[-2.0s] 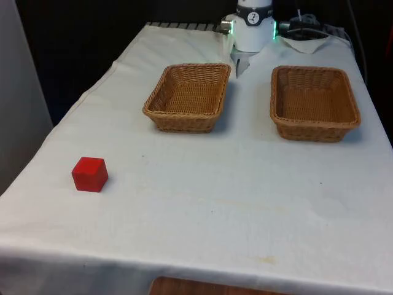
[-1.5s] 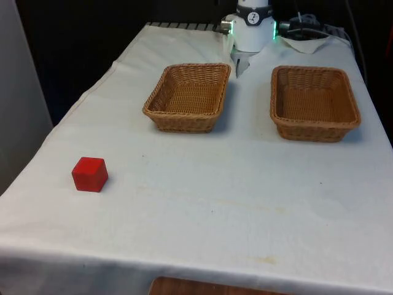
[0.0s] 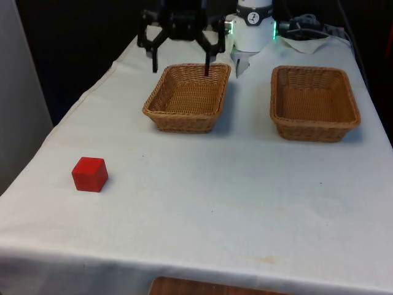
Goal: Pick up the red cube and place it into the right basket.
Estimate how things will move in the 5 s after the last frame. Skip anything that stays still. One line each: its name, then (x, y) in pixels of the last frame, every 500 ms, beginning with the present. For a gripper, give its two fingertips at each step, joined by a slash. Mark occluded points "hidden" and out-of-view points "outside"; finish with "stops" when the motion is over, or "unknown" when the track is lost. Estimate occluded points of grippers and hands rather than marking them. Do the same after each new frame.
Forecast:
red cube: (90, 175) (90, 175) (90, 175) (90, 175) (90, 175) (90, 175) (90, 175) (90, 175) (90, 175) (92, 175) (89, 163)
black two-finger gripper: (155, 72)/(206, 76) (130, 98)/(179, 102) (110, 116)/(157, 119) (103, 128)/(149, 130) (91, 142)/(137, 144) (76, 150)/(121, 153) (74, 157)/(117, 159) (74, 164)/(118, 166) (72, 168)/(115, 170) (81, 174)/(107, 176) (78, 162)/(105, 163)

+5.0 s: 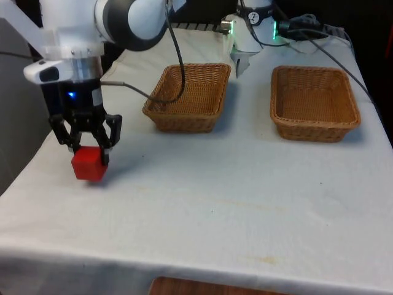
red cube: (89, 163) (91, 136) (93, 118) (96, 104) (102, 91) (112, 78) (129, 74) (149, 76) (170, 78) (183, 82) (185, 88)
black two-finger gripper: (78, 162)/(105, 163) (79, 136)/(107, 138) (81, 118)/(109, 120) (85, 104)/(112, 105) (90, 90)/(118, 92) (100, 78)/(127, 80) (117, 73)/(143, 75) (137, 75)/(163, 77) (158, 77)/(183, 78) (171, 82)/(195, 82) (174, 89)/(197, 89)

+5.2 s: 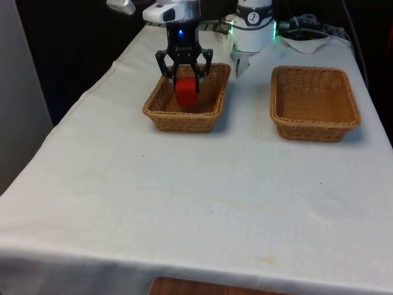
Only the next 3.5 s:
red cube: (186, 91) (193, 98) stops
black two-finger gripper: (175, 92)/(198, 92) (173, 93)/(205, 92) (180, 87)/(216, 86) (188, 83)/(227, 81) (197, 81)/(238, 79) (206, 79)/(248, 77) (215, 77)/(259, 74) (224, 74)/(269, 71)

